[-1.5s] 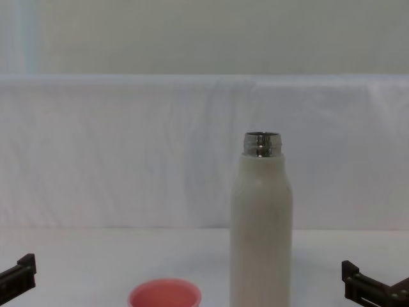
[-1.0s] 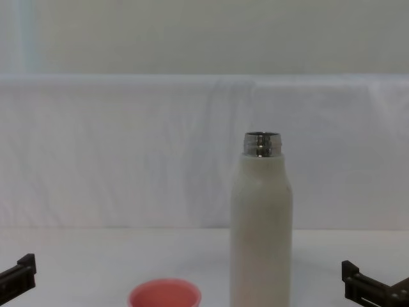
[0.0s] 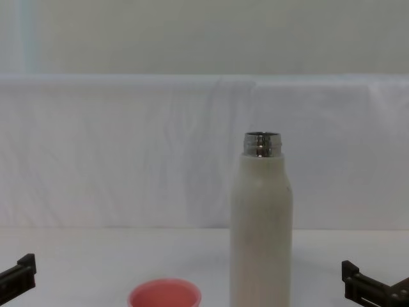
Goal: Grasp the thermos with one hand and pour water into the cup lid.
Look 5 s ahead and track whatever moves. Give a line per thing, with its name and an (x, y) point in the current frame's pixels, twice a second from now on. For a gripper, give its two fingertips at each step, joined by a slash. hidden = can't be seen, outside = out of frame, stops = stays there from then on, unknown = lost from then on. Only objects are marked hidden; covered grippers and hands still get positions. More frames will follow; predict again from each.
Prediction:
robot's right gripper: (344, 261)/outside (344, 261)/outside (337, 254)/(400, 237) (323, 226)/(382, 211) (278, 238)/(333, 221) (266, 251)/(321, 231) (256, 245)/(309, 227) (245, 237)/(298, 221) (243, 231)/(295, 219) (238, 227)/(289, 216) (235, 225)/(286, 216)

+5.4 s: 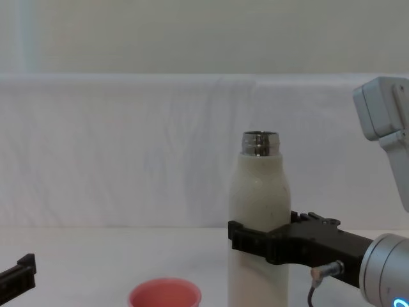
white thermos: (259, 237) (259, 237) (259, 237) (259, 237) (262, 235) (269, 230) (278, 224) (288, 219) (275, 229) (272, 244) (273, 249)
robot's right gripper: (229, 223)/(280, 215) (225, 224)/(276, 214) (222, 224)/(272, 215) (223, 223)/(271, 215) (223, 223)/(271, 215) (235, 214)/(284, 203) (258, 203)/(305, 178) (248, 228)/(289, 184) (242, 246)/(274, 191) (244, 266)/(268, 204) (246, 274)/(264, 209)

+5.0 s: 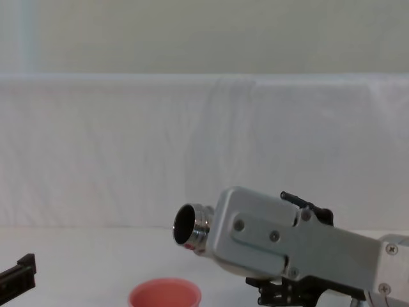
robot's right gripper: (246, 274)/(264, 209) (250, 279)/(263, 213) (253, 280)/(261, 213) (254, 277)/(260, 211) (256, 276)/(259, 211) (254, 274)/(257, 209) (254, 272)/(256, 207) (254, 269)/(254, 204) stops

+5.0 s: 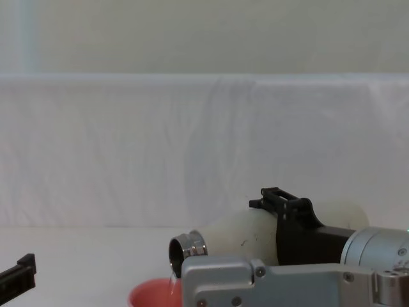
white thermos: (270, 244) (270, 244) (268, 244) (268, 244) (269, 245) (269, 244) (271, 241) (286, 221) (307, 198) (307, 194) (289, 202)
robot's right gripper: (254, 269)/(252, 204) (255, 268)/(253, 204) (253, 268)/(250, 203) (253, 268)/(251, 204) (254, 269)/(251, 205) (254, 269)/(251, 205) (255, 267)/(253, 203) (256, 247)/(270, 183) (275, 212)/(312, 160) (268, 192)/(318, 166) (248, 192)/(298, 180)

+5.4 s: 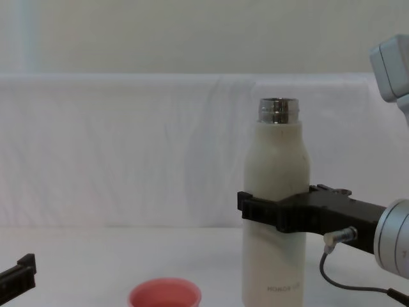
white thermos: (275, 209) (267, 217) (263, 225) (263, 232) (262, 236) stops
robot's right gripper: (240, 194)/(289, 187) (230, 202)/(279, 197) (228, 211)/(276, 205) (228, 218)/(277, 211) (226, 223)/(274, 215) (225, 225)/(273, 217) (224, 226)/(275, 217) (224, 225)/(275, 217) (232, 230)/(283, 221) (243, 232)/(295, 223) (259, 249)/(315, 238)

